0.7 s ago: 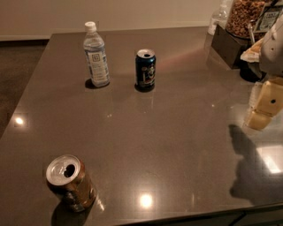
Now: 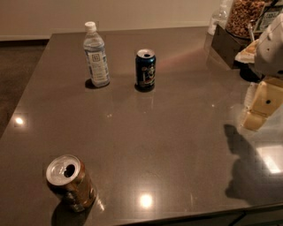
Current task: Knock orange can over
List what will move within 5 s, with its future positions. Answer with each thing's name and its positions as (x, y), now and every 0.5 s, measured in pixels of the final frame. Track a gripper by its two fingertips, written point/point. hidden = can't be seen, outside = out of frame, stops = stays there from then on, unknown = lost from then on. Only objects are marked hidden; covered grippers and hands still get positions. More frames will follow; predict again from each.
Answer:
orange can: (72, 184) (72, 184) (72, 184) (72, 184) (72, 184) (72, 184) (72, 184) (72, 184) (72, 184) (75, 179) (86, 164)
robot gripper: (244, 132)/(236, 59) (221, 148)/(210, 71) (197, 163)/(185, 83) (170, 181)/(159, 96) (144, 201)/(137, 110) (121, 217)/(119, 121) (99, 223)/(103, 127) (81, 224)/(88, 131) (65, 218)/(73, 145) (57, 203)/(64, 153) (68, 185)/(75, 139)

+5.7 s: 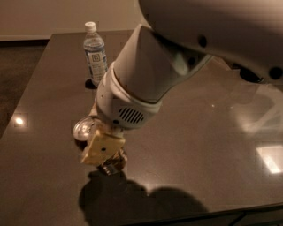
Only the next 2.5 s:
orange can: (100, 145) (125, 133) (149, 120) (134, 125) (119, 130) (108, 134)
robot gripper: (83, 162)/(89, 121) (112, 147)/(114, 109) (140, 133)/(140, 97) (145, 142)/(142, 95) (149, 150)/(145, 93) (152, 156)/(146, 92)

